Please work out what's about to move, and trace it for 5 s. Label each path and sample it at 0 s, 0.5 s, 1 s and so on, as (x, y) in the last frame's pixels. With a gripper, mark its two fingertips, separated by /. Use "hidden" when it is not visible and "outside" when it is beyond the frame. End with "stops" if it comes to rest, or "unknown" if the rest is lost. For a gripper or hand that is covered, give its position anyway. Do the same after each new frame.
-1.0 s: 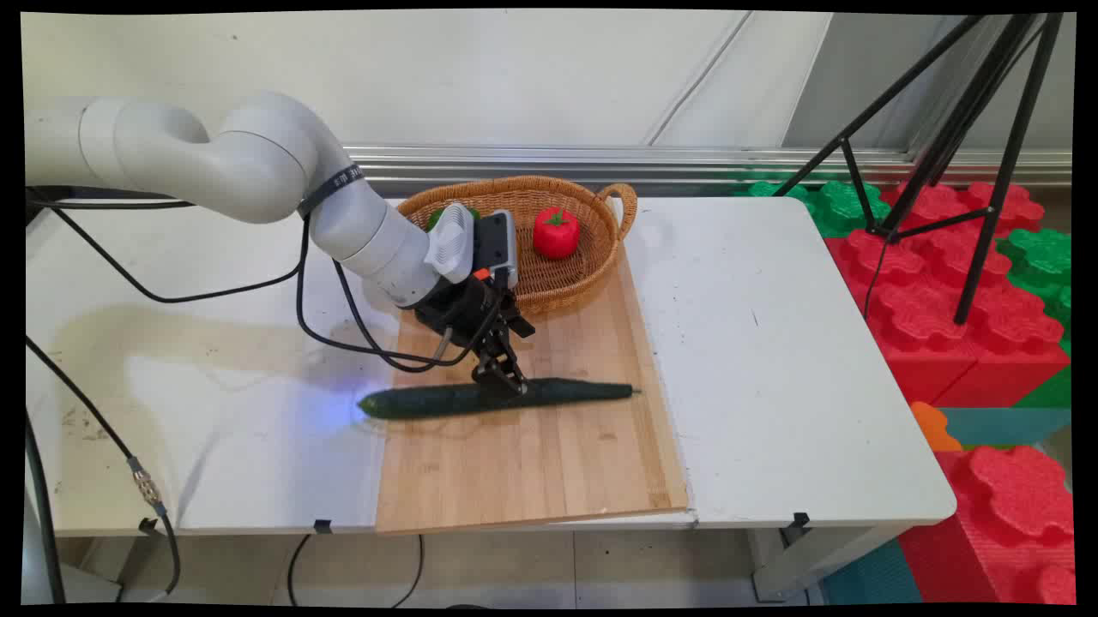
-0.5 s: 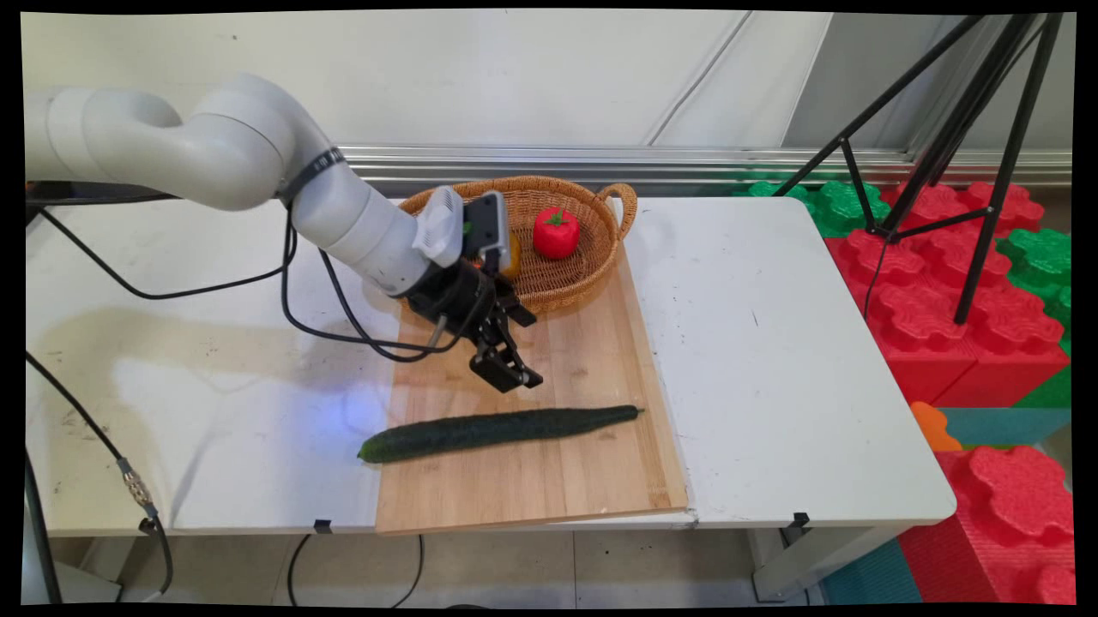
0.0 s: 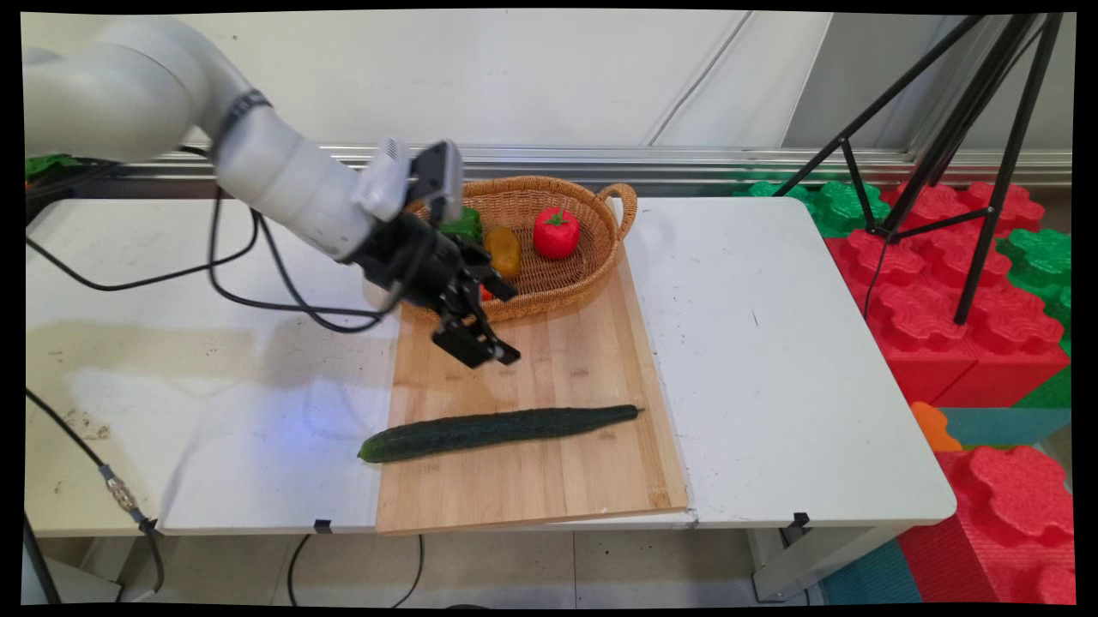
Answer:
black robot gripper: (515, 357)/(511, 293) (470, 328)/(471, 266) (422, 294)/(428, 232) (413, 257)/(417, 198) (427, 230)/(424, 175) (434, 223)/(429, 170) (429, 233)/(436, 182) (429, 249)/(449, 198) (434, 254)/(457, 204) (441, 252)/(461, 208) (441, 243)/(458, 203)

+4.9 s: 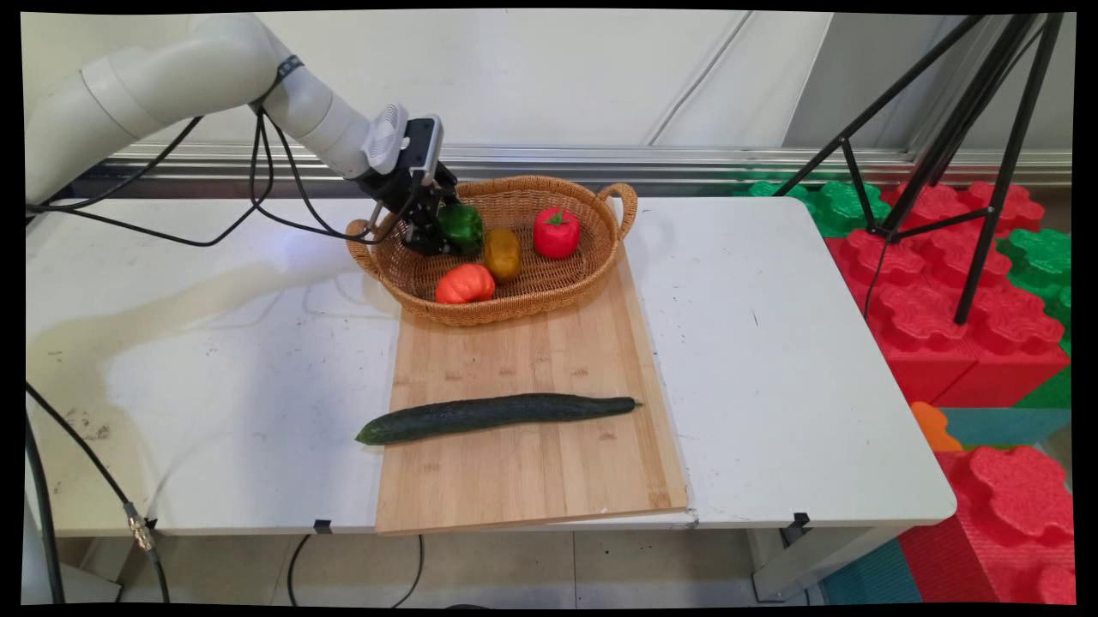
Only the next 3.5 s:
green bell pepper: (456, 228) (445, 209) (427, 182) (424, 214) (421, 247) (421, 280) (434, 317) (446, 351)
black robot gripper: (443, 245)/(460, 206) (431, 228)/(446, 187) (415, 202)/(425, 159) (409, 235)/(421, 190) (403, 267)/(416, 221) (402, 301)/(415, 253) (421, 338)/(431, 290) (439, 374)/(446, 326)

